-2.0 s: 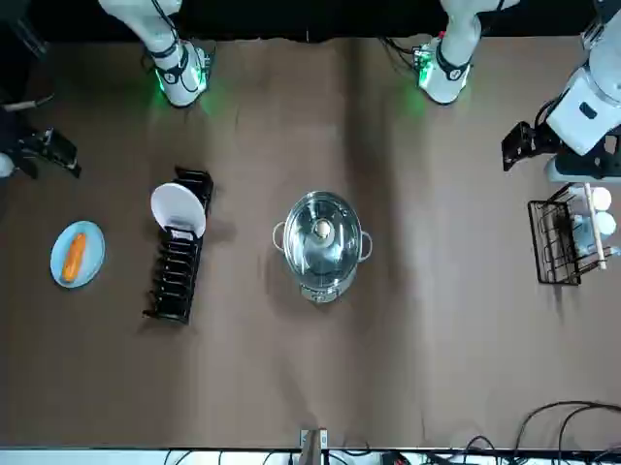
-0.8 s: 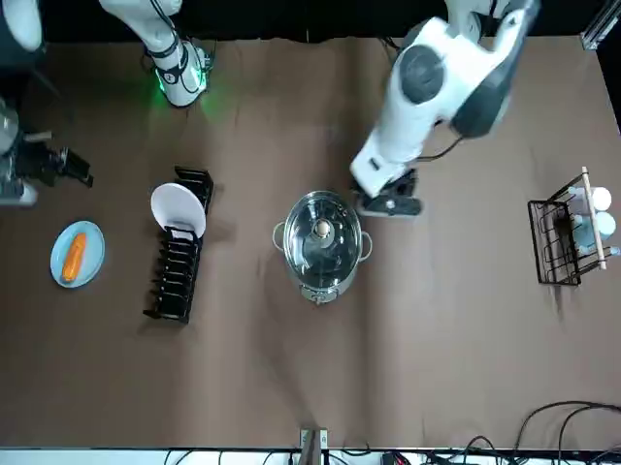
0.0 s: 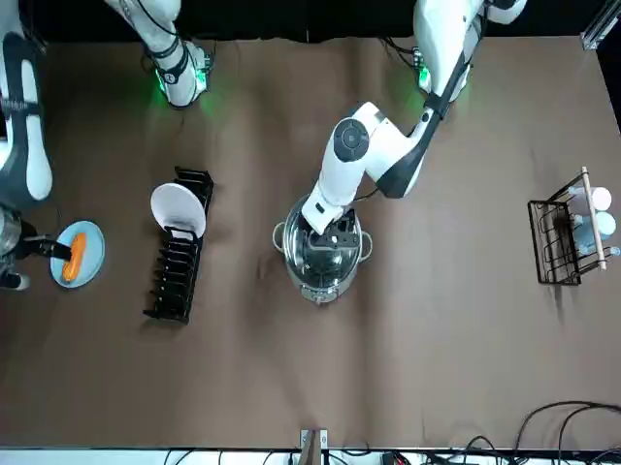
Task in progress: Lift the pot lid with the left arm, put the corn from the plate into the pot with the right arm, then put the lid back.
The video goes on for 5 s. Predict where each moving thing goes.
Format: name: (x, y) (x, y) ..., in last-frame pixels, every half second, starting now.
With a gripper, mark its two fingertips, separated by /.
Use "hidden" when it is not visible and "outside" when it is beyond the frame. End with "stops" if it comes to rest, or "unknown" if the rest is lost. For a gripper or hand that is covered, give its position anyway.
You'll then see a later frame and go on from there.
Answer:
orange corn cob: (74, 257) (74, 257) (73, 257) (80, 257) (83, 252) (152, 227) (253, 206) (315, 212) (326, 228) (326, 236) (328, 240)
glass pot lid: (322, 237) (322, 237) (322, 237) (322, 237) (328, 240) (369, 256) (410, 259) (416, 258) stops
left gripper: (74, 257)/(48, 252) (77, 259)/(53, 256) (82, 255)/(60, 253) (91, 254)/(71, 253) (96, 245)/(75, 245) (165, 220)/(143, 221) (266, 200)/(245, 201) (327, 205)/(307, 206) (337, 221)/(318, 222) (338, 228)/(315, 229) (344, 231)/(312, 232)
right gripper: (309, 232)/(340, 230) (309, 231)/(338, 228) (312, 231)/(333, 228) (313, 231)/(332, 229) (320, 235)/(339, 233) (360, 251)/(377, 252) (399, 256)/(415, 258) (406, 258)/(422, 260) stops

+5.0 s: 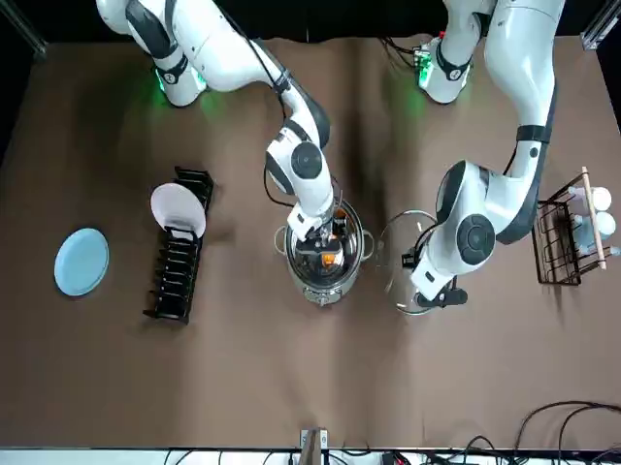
glass pot lid: (414, 263) (416, 261) (398, 243) (338, 247) (323, 245) (320, 242) (324, 245) (324, 243) (325, 240) stops
left gripper: (344, 231)/(312, 232) (326, 228)/(289, 229) (264, 268)/(224, 264) (171, 233)/(130, 232) (117, 180)/(74, 179) (116, 158)/(72, 159) (88, 142)/(45, 147) (94, 143)/(51, 149) (100, 143)/(57, 152) stops
right gripper: (405, 262)/(420, 264) (405, 260)/(421, 262) (386, 236)/(403, 238) (327, 233)/(345, 231) (314, 231)/(332, 229) (312, 228)/(330, 226) (315, 232)/(334, 230) (315, 231)/(335, 229) (315, 230)/(337, 228) (333, 224)/(358, 221) (388, 207)/(419, 202)

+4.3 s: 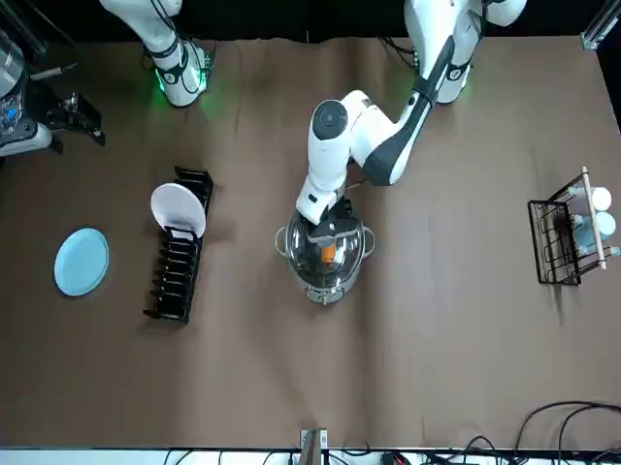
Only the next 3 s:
left gripper: (104, 143)/(61, 153) (101, 145)/(58, 153) (99, 146)/(56, 154) (96, 148)/(53, 154) (91, 155)/(48, 160) (85, 163)/(43, 166) (82, 169)/(40, 171)
right gripper: (314, 230)/(338, 228) (370, 212)/(399, 209) (426, 195)/(459, 189) (478, 179)/(517, 171) (486, 177)/(525, 169) (495, 176)/(533, 166) (501, 174)/(540, 164)

